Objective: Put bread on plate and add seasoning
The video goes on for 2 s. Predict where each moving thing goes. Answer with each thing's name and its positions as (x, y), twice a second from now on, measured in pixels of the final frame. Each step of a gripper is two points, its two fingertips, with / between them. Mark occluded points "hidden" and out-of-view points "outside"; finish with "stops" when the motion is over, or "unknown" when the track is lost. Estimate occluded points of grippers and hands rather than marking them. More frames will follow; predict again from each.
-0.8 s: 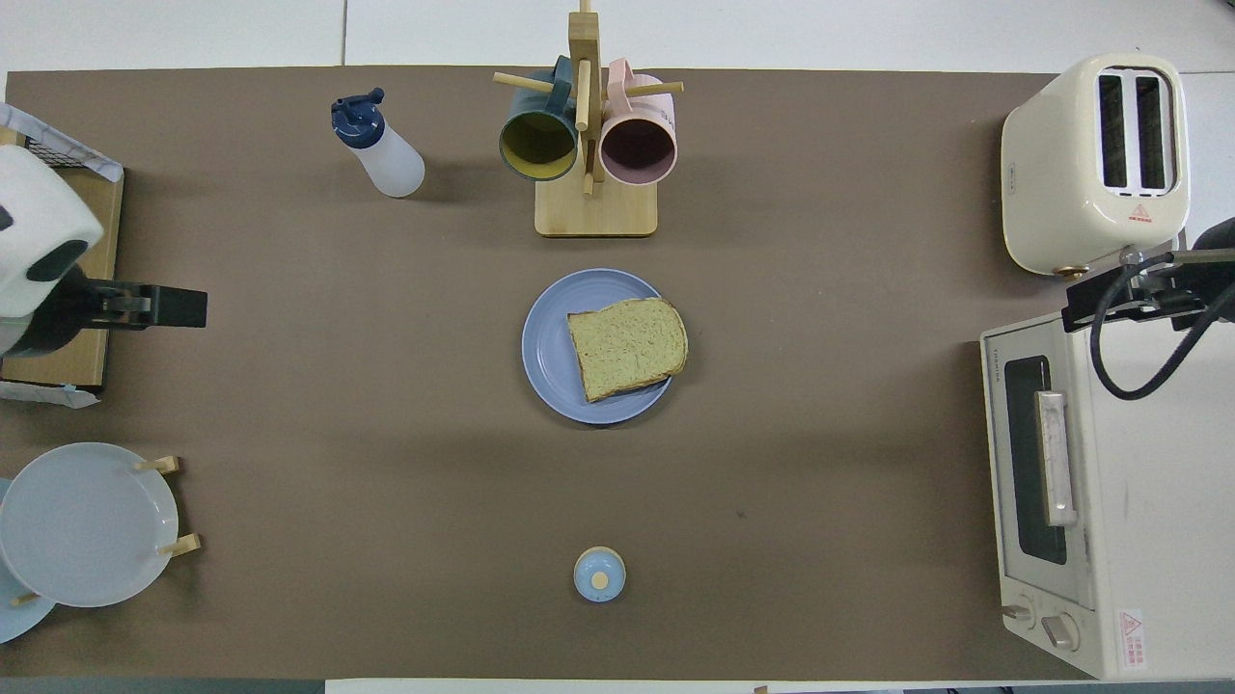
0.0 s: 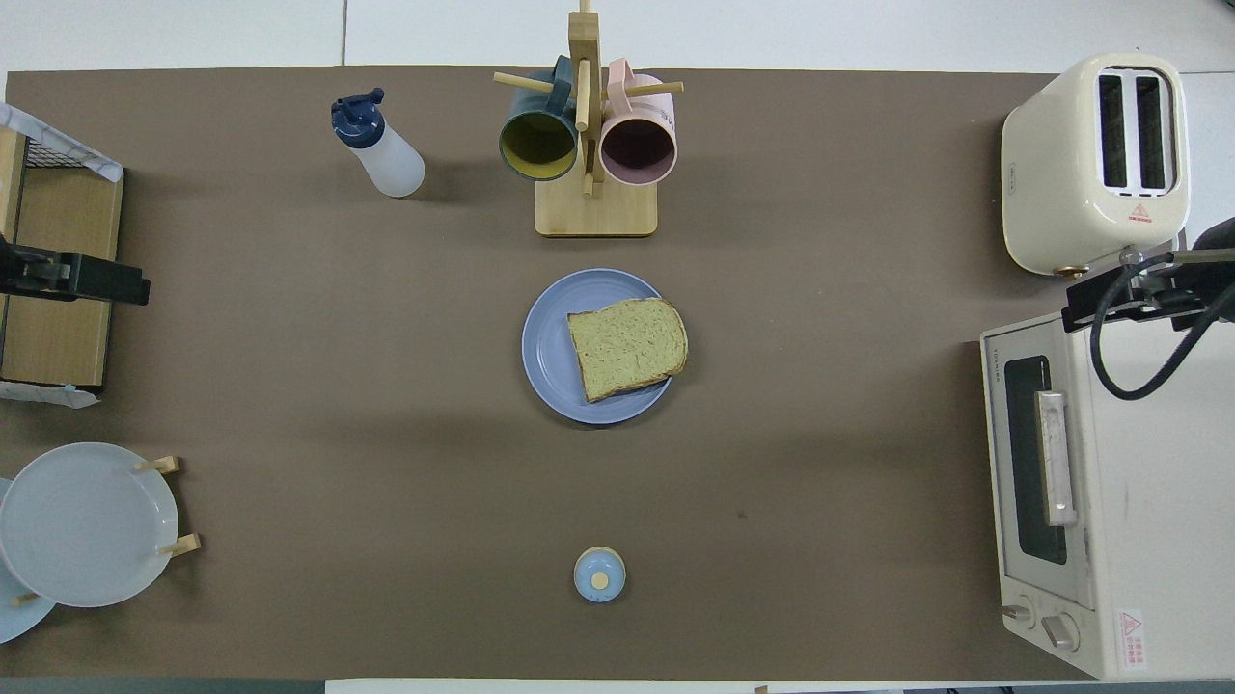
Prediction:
robot's left gripper: (133, 287)/(26, 279) (141, 281)/(35, 271) (154, 296)/(48, 289) (155, 305)/(51, 299) (155, 305)/(51, 300)

